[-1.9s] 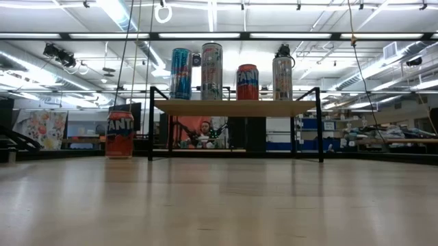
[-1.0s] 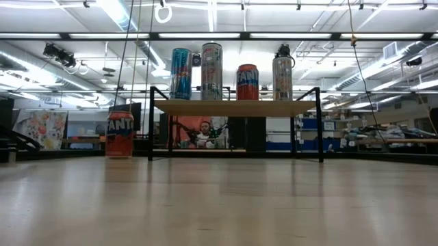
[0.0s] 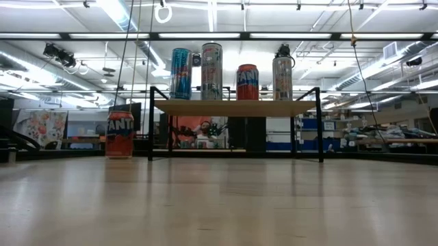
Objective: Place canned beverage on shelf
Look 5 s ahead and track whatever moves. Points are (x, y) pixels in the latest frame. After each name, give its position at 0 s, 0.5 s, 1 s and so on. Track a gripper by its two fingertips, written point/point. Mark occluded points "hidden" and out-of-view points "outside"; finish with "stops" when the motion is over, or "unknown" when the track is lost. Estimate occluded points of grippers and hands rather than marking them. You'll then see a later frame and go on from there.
tall silver Celsius can: hidden hidden hidden hidden hidden (1, 103) (33, 88) (73, 71) (110, 63) (130, 59) (145, 56)
robot's left gripper: outside outside outside outside outside outside (19, 9)/outside (94, 16)/outside (113, 9)/outside (146, 5)/outside (147, 7)/outside
robot's right gripper: outside outside outside outside outside outside outside outside/(118, 7) outside/(126, 31) (109, 20)/(139, 53) (110, 21)/(135, 49)

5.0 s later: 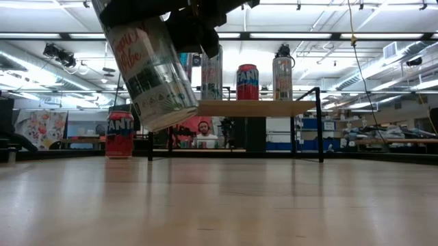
tall silver Celsius can: (145, 56) (146, 56) (183, 42) (255, 7) (277, 7) (285, 32) (287, 53) (289, 66) (291, 70) stops
robot's left gripper: (147, 7)/outside (140, 6)/outside (130, 7)/outside (102, 3)/outside outside outside outside outside outside outside outside
robot's right gripper: (110, 21)/(135, 49) (109, 17)/(134, 48) (144, 6)/(166, 34) outside outside (271, 24)/(281, 32) (274, 46)/(282, 55) (278, 59)/(285, 66) (280, 63)/(286, 71) (282, 64)/(289, 75) (281, 63)/(289, 76)

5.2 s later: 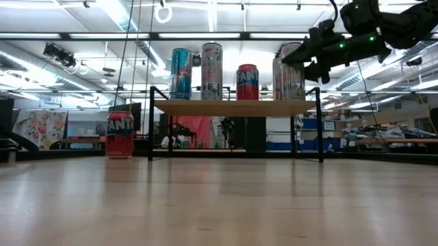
robot's right gripper: (281, 62)/(288, 75) (281, 61)/(288, 75) (282, 64)/(286, 73) (286, 60)/(286, 68) (285, 61)/(283, 70) (284, 56)/(281, 66) (285, 62)/(283, 72) (285, 64)/(282, 75) (285, 63)/(283, 76) (295, 40)/(289, 56) (288, 59)/(288, 72)

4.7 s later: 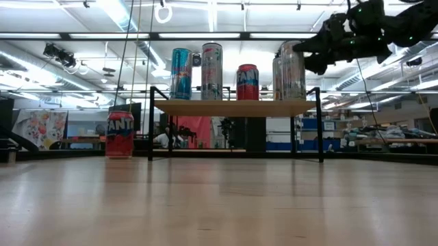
robot's left gripper: outside outside (119, 1)/outside (119, 2)/outside (119, 2)/outside (119, 1)/outside (119, 1)/outside (119, 1)/outside (119, 1)/outside (119, 1)/outside outside
robot's right gripper: (291, 48)/(290, 62) (288, 59)/(287, 72) (303, 42)/(300, 58) (305, 33)/(300, 52) (297, 43)/(296, 61) (286, 57)/(293, 69) (278, 66)/(291, 73) (279, 68)/(287, 73) (281, 64)/(284, 71) (287, 58)/(286, 64) (287, 43)/(280, 51)

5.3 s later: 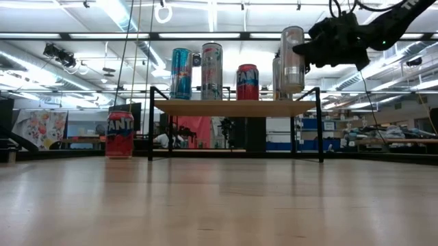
tall silver Celsius can: (292, 60) (292, 67) (288, 70) stops
robot's right gripper: (291, 49)/(282, 58) (290, 56)/(282, 63) (288, 63)/(280, 72) (290, 60)/(282, 68) (285, 62)/(278, 70) (285, 65)/(280, 72) (290, 62)/(285, 69) (289, 62)/(284, 70) (288, 65)/(284, 74) (289, 64)/(284, 73) (300, 57)/(296, 66)

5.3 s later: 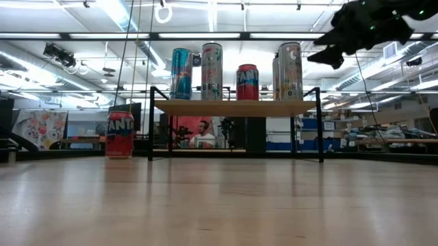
robot's left gripper: outside (141, 2)/outside (122, 21)/(109, 7) (112, 21)/(104, 9) (118, 18)/(112, 2) (126, 22)/(120, 14) (118, 30)/(113, 19) (114, 32)/(111, 21) (109, 34)/(107, 22) (103, 36)/(104, 23) (117, 30)/(116, 14)
robot's right gripper: (311, 43)/(306, 59) (336, 1)/(322, 28) outside/(338, 16) outside/(340, 8) stops

